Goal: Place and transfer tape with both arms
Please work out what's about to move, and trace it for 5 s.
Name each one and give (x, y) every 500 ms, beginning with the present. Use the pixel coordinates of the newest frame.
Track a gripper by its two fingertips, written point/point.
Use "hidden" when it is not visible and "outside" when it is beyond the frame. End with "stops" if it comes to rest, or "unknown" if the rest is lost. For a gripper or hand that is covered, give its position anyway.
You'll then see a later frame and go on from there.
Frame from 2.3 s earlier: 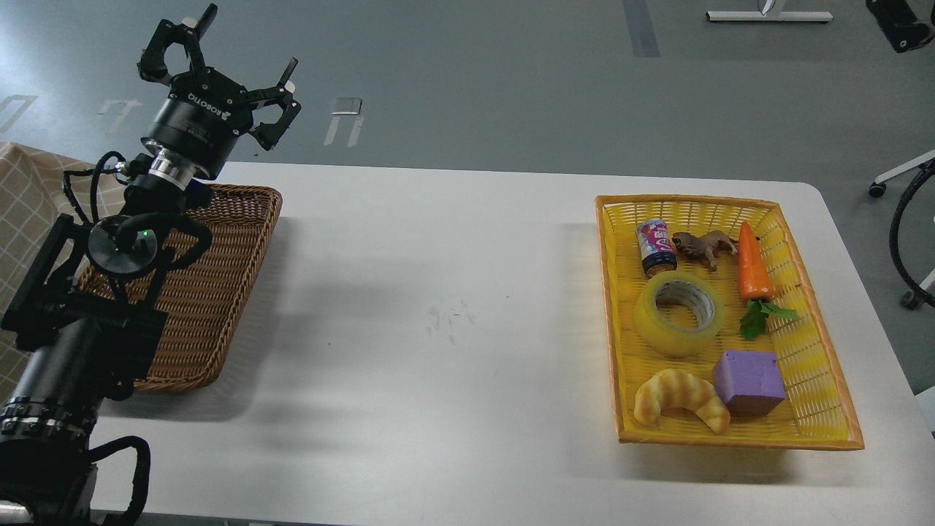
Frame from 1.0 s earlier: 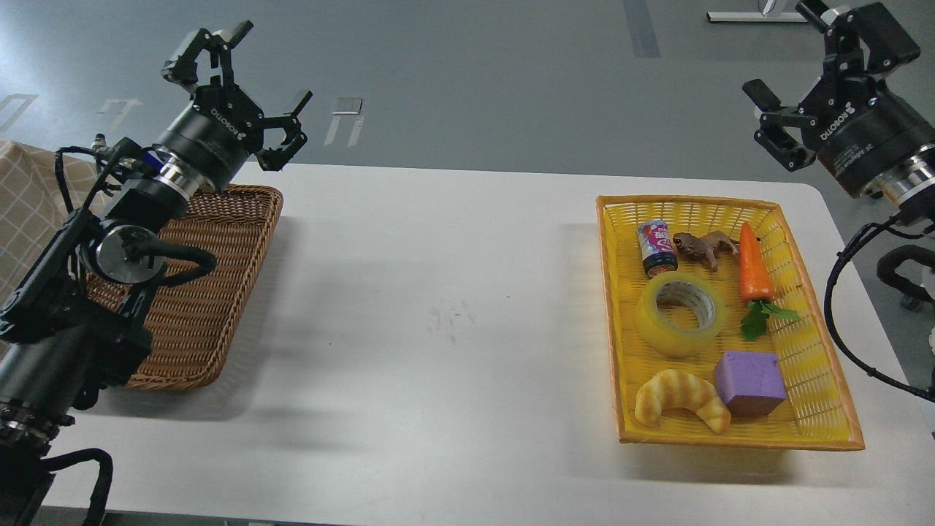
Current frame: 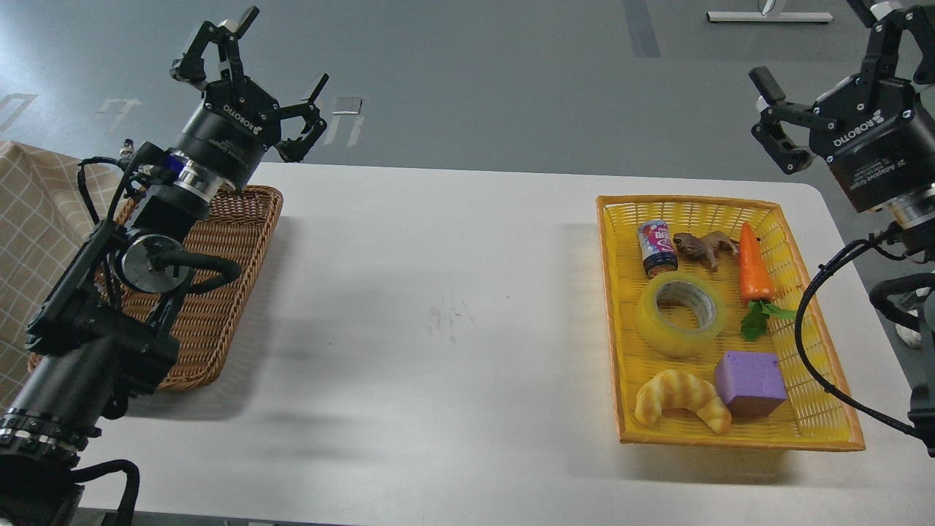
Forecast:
robot's left gripper: (252, 12)/(317, 71) (256, 14)/(320, 74) (258, 15)/(321, 75) outside/(323, 62) (260, 0)/(326, 63) (270, 5)/(337, 68) (281, 11)/(346, 76) (297, 13)/(361, 77) stops
robot's right gripper: outside/(762, 63) outside/(755, 58) outside/(753, 52) outside/(751, 50) outside/(738, 45) outside/(727, 65) (838, 33)/(829, 94) (733, 203)/(778, 214) (711, 284)/(759, 283) (691, 300)/(739, 297) (694, 297)/(744, 293)

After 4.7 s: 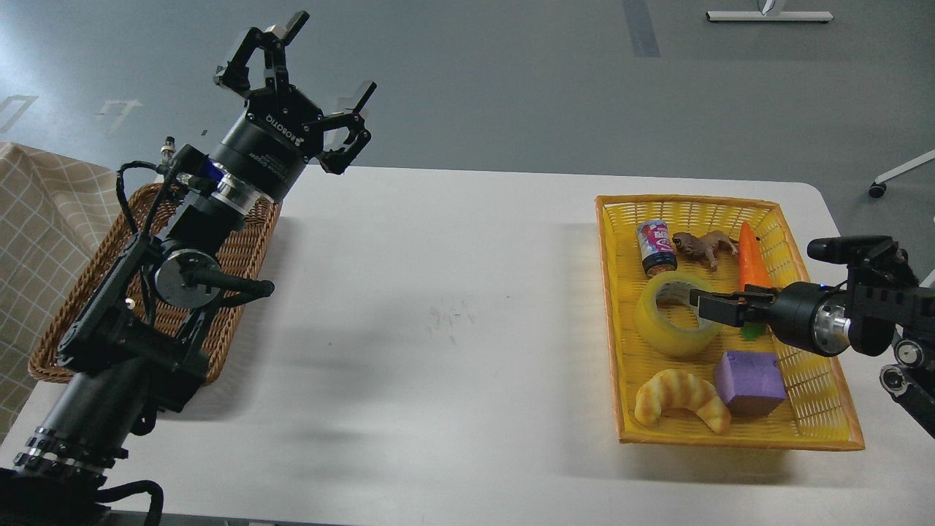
yellow tape roll: (679, 313) (679, 313) (679, 313) (679, 313) (675, 307) (638, 185) (528, 164) (442, 260) (476, 268) (470, 285) (469, 308)
robot's left gripper: (302, 16)/(365, 79) (304, 16)/(367, 79) (309, 18)/(372, 80) (308, 10)/(372, 73) (308, 2)/(373, 67) (307, 1)/(371, 65) outside/(371, 63) outside/(370, 62) (303, 1)/(368, 65) stops
robot's right gripper: (691, 297)/(740, 293) (692, 301)/(742, 298) (689, 304)/(720, 302) (694, 307)/(714, 305) (692, 299)/(704, 297) (685, 189)/(696, 188) (489, 166)/(499, 163) (443, 254)/(452, 248) (487, 252)/(496, 246) (480, 273)/(489, 268) (480, 293)/(490, 286)

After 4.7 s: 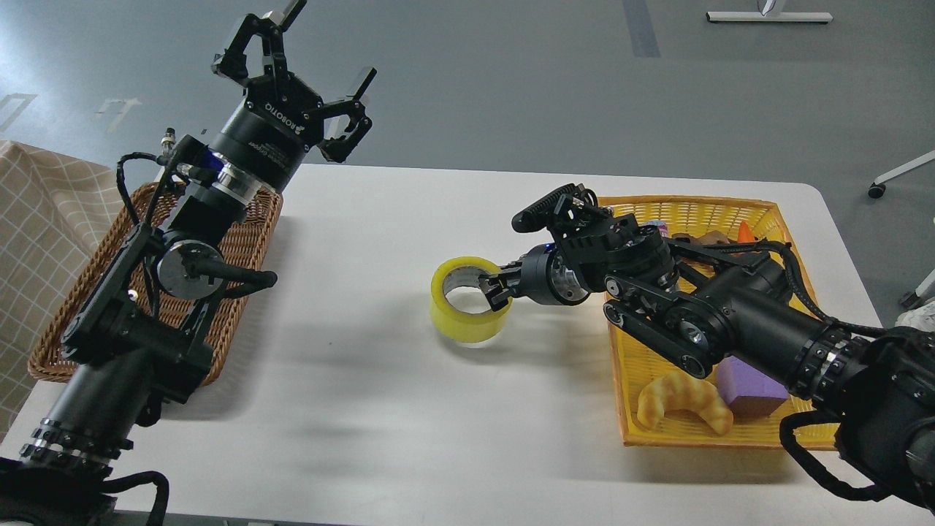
yellow tape roll: (470, 300) (469, 314) (467, 324) (467, 324) (467, 324) (467, 324) (467, 324) (467, 324) (467, 324) (467, 324) (472, 332)
robot's left gripper: (300, 1)/(365, 65) (296, 1)/(361, 65) (298, 2)/(363, 66) outside/(358, 61) outside/(338, 47) outside/(330, 40) outside/(339, 44) (418, 124)/(384, 136) (460, 279)/(422, 244) (469, 299)/(432, 266) (475, 307)/(457, 289)
robot's right gripper: (482, 285)/(491, 280) (474, 303)/(489, 293) (455, 299)/(493, 278) (425, 139)/(475, 144) outside/(612, 20) outside outside outside outside outside outside

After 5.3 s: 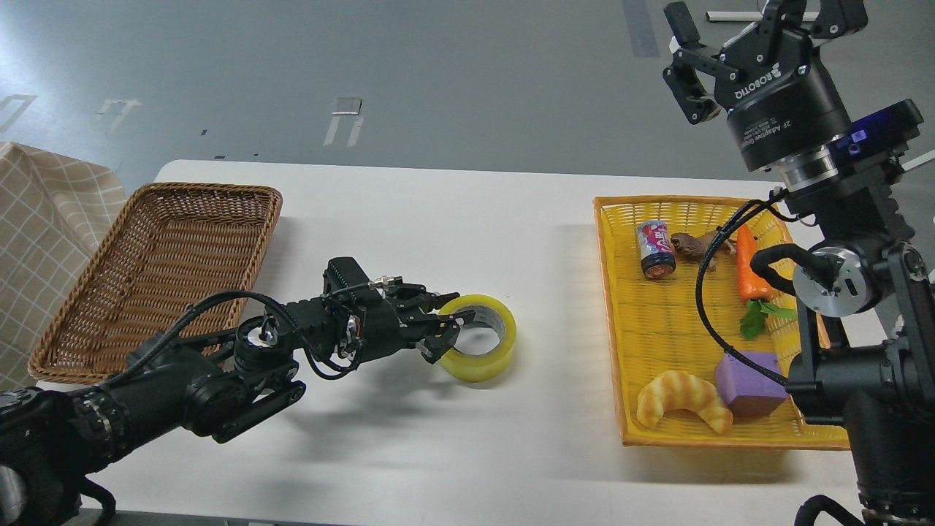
yellow tape roll: (475, 338) (473, 335) (473, 318) (442, 277) (358, 208) (288, 209) (230, 241) (172, 273) stops
robot's left gripper: (472, 316)/(459, 301) (463, 308)/(458, 303) (472, 286)/(467, 280) (437, 228)/(432, 222) (344, 169)/(338, 164) (227, 170)/(219, 166) (155, 223)/(144, 218) (150, 251)/(109, 239) (138, 228)/(77, 224) (187, 70)/(148, 95) outside/(371, 1)
robot's right gripper: outside outside/(684, 6) outside/(683, 3) outside/(683, 1) outside/(682, 8) outside/(682, 12) outside/(684, 26) outside/(684, 39) outside/(685, 42) outside/(676, 50) outside/(676, 60)

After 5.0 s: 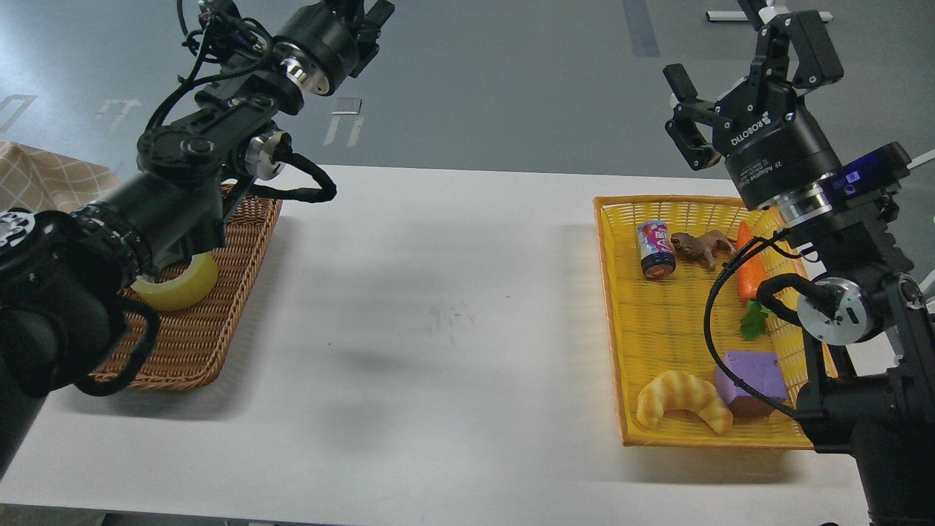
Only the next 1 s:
robot's left gripper: outside/(389, 1) outside outside/(421, 7)
robot's right gripper: outside/(675, 61) outside/(673, 27) outside

